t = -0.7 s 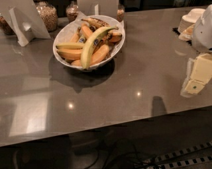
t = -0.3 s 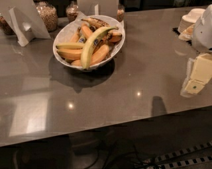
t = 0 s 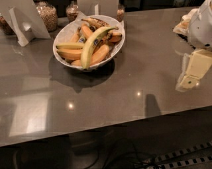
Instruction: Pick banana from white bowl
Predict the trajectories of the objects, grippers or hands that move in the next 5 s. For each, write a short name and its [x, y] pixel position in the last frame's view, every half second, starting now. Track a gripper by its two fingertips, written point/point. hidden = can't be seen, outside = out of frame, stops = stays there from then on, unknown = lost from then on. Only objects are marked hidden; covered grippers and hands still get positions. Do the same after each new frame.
robot gripper: [174, 31]/[178, 90] [153, 15]/[164, 75] [136, 5]/[149, 64] [125, 0]/[139, 58] [124, 0]/[138, 56] [110, 1]/[128, 51] [100, 6]/[120, 49] [92, 13]/[112, 48] [83, 20]/[104, 47] [81, 24]/[102, 49] [79, 28]/[101, 50]

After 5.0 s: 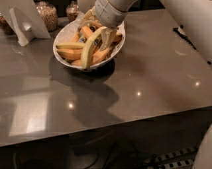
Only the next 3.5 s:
long yellow-green banana: [92, 44] [92, 44] [92, 44] [92, 44] [91, 44] [90, 44] [87, 44] [86, 45]
brown-spotted banana: [97, 24] [97, 24] [97, 25] [97, 26] [97, 27] [102, 29] [106, 31] [107, 31]
robot gripper: [79, 28]/[101, 50] [80, 31]/[101, 51] [81, 33]/[100, 52] [81, 34]/[100, 51] [81, 34]/[98, 48] [82, 34]/[96, 45] [82, 34]/[94, 42] [81, 34]/[93, 41]

